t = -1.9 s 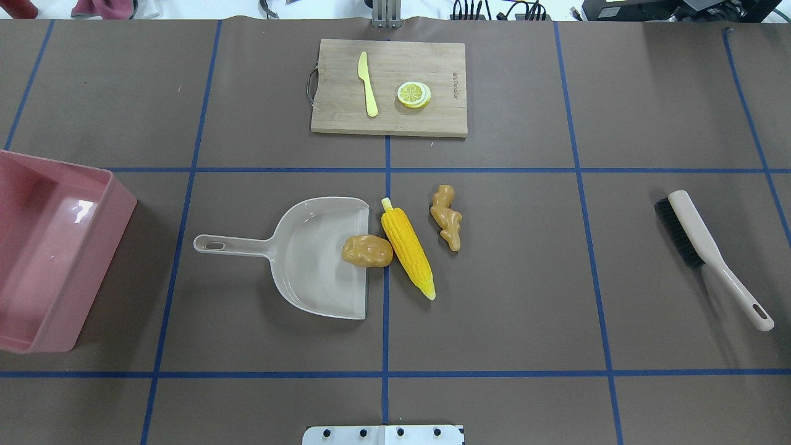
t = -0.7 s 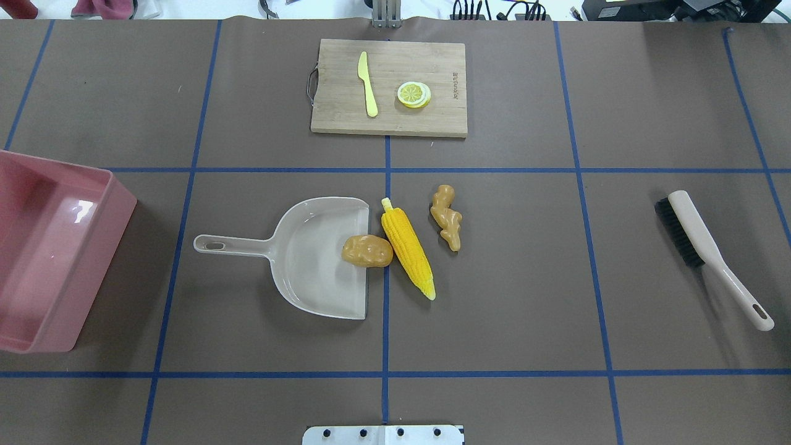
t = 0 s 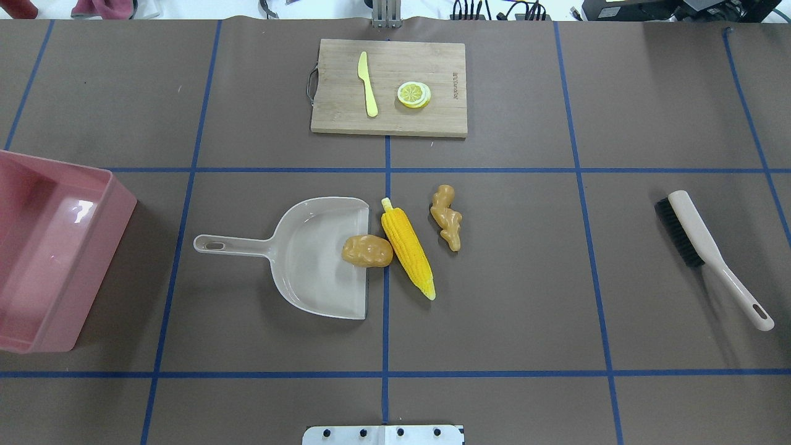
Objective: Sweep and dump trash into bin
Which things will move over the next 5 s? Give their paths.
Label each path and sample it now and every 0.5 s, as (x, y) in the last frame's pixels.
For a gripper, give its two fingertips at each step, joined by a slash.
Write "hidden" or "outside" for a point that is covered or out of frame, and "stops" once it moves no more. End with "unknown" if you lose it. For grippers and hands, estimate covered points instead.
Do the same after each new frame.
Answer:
robot's left gripper: outside outside outside outside outside outside outside outside outside outside/(12, 149) (142, 152)/(158, 192)
robot's right gripper: outside outside outside outside outside (773, 292)/outside (762, 295)/outside (736, 293)/(776, 276) (723, 314)/(764, 298) (727, 312)/(765, 299) (743, 305)/(761, 299)

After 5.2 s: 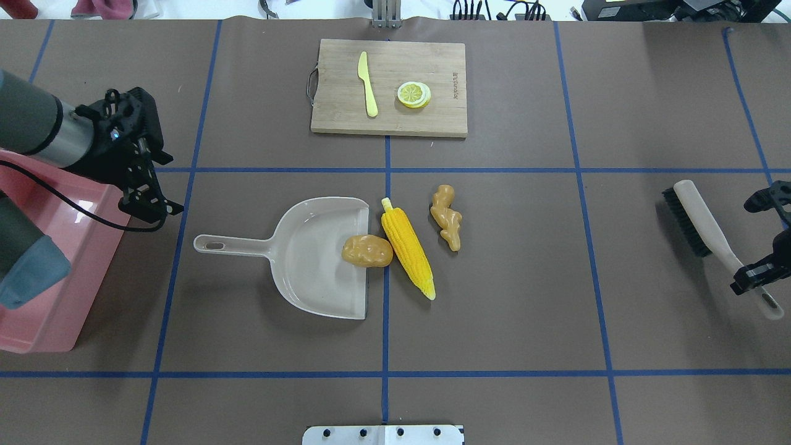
beige hand brush with black bristles: (714, 240) (682, 192) (618, 174) (541, 190) (495, 224) (468, 248) (445, 267) (434, 271) (414, 280) (391, 287) (371, 287)
yellow corn cob: (408, 248) (408, 248) (408, 248) (408, 248) (408, 248) (406, 249) (403, 250) (392, 252) (375, 265) (357, 275) (339, 278)
brown potato: (367, 251) (367, 251) (367, 251) (367, 251) (367, 251) (366, 251) (365, 253) (361, 260) (350, 279) (333, 292) (311, 290)
tan ginger root: (446, 216) (446, 216) (446, 216) (446, 216) (446, 216) (434, 225) (419, 230) (400, 227) (381, 231) (362, 235) (347, 237)
robot's left gripper: (174, 164)/(182, 210) (213, 193)/(210, 241) (218, 212)/(214, 259) (220, 218)/(216, 264) (232, 221)/(227, 266) (237, 224)/(232, 268) (237, 225)/(232, 270) (237, 226)/(231, 271) (234, 229)/(229, 271) stops
robot's right gripper: (749, 296)/(762, 292) (732, 248)/(747, 244) (657, 232)/(672, 225) (574, 244)/(587, 237) (528, 268)/(541, 263) (503, 302)/(516, 297) (472, 325)/(486, 320) (455, 321)/(468, 316) (429, 327)/(443, 323) (397, 347)/(412, 345) (367, 349)/(382, 349)

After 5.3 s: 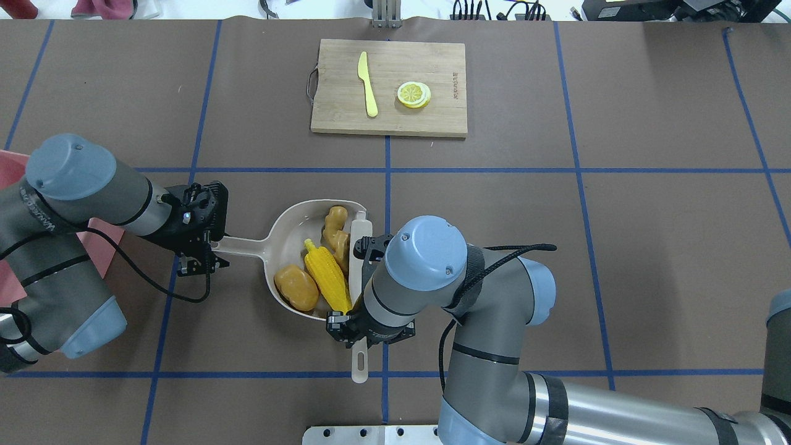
beige dustpan: (302, 257) (302, 255) (302, 253) (303, 253) (304, 249) (308, 239) (311, 229) (204, 188) (44, 152) (0, 178) (0, 201)
beige hand brush with black bristles: (358, 287) (356, 278) (360, 268) (381, 257) (407, 257) (443, 252) (478, 247) (588, 218) (662, 203) (723, 238) (740, 243)
yellow corn cob: (328, 279) (325, 274) (327, 271) (335, 276) (340, 274) (345, 262) (350, 250) (243, 206) (80, 164) (0, 173) (0, 200)
brown potato: (297, 288) (295, 284) (295, 281) (298, 280) (300, 277) (304, 268) (308, 260) (204, 223) (44, 193) hidden hidden
tan ginger root: (337, 237) (337, 234) (337, 232) (340, 232) (342, 228) (345, 216) (348, 204) (237, 160) (64, 126) hidden hidden
robot's left gripper: (231, 240)/(228, 266) (230, 246)/(228, 262) (232, 245)/(230, 261) (234, 244)/(232, 260) (238, 244)/(237, 260) (247, 244)/(247, 261) (242, 235)/(242, 252) (132, 206)/(134, 223) outside outside outside
robot's right gripper: (352, 347)/(367, 348) (338, 338)/(353, 340) (345, 325)/(360, 328) (367, 311)/(382, 314) (389, 313)/(404, 316) (408, 314)/(423, 316) (466, 306)/(482, 307) (595, 278)/(610, 277) (683, 257)/(698, 255) (751, 295)/(766, 294) (785, 305)/outside

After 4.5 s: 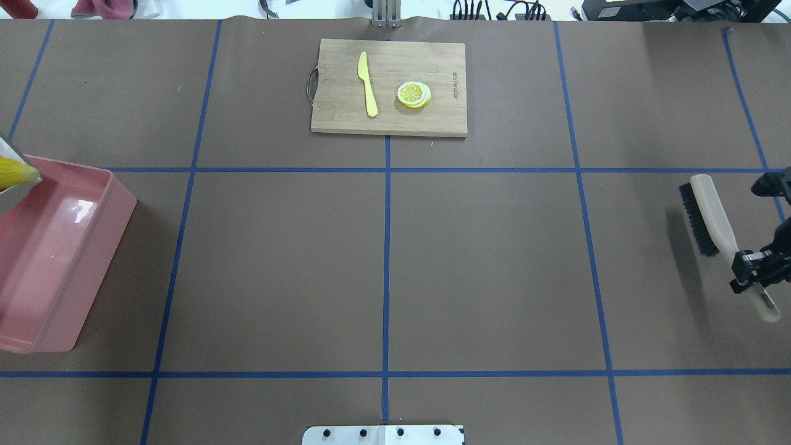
beige dustpan: (0, 176) (0, 199) (0, 216) hidden hidden hidden (0, 230) (13, 219) (100, 231) (203, 244) (288, 248)
beige hand brush with black bristles: (722, 237) (738, 242) (749, 246) stops
yellow corn cob: (0, 171) (0, 198) (4, 216) (17, 211) (31, 207) (56, 195) (67, 192) stops
robot's left gripper: outside outside outside outside outside outside outside outside outside (132, 225)/(127, 244) (218, 225)/(213, 242)
robot's right gripper: (744, 291)/(759, 291) (783, 305)/outside (786, 304)/outside (780, 303)/outside (771, 302)/outside (758, 274)/outside outside outside outside outside outside

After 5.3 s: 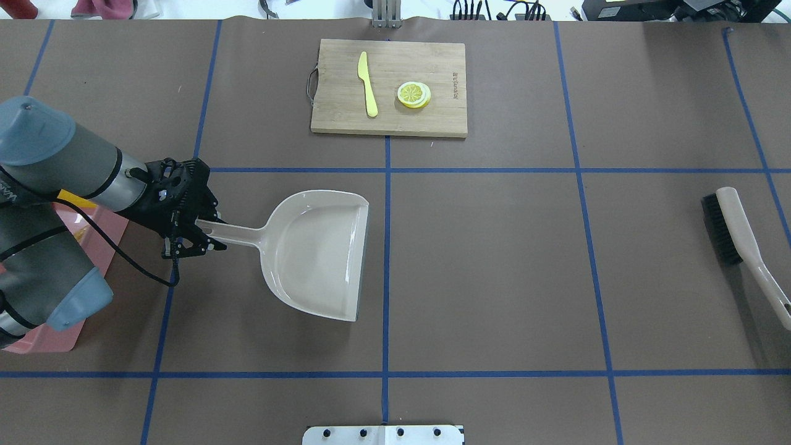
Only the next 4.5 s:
robot's left gripper: (230, 230)/(225, 247) (236, 235)/(232, 252) (240, 232)/(237, 248) (243, 228)/(237, 253) (244, 210)/(236, 258) (206, 170)/(219, 214) (42, 126)/(80, 151) outside outside outside

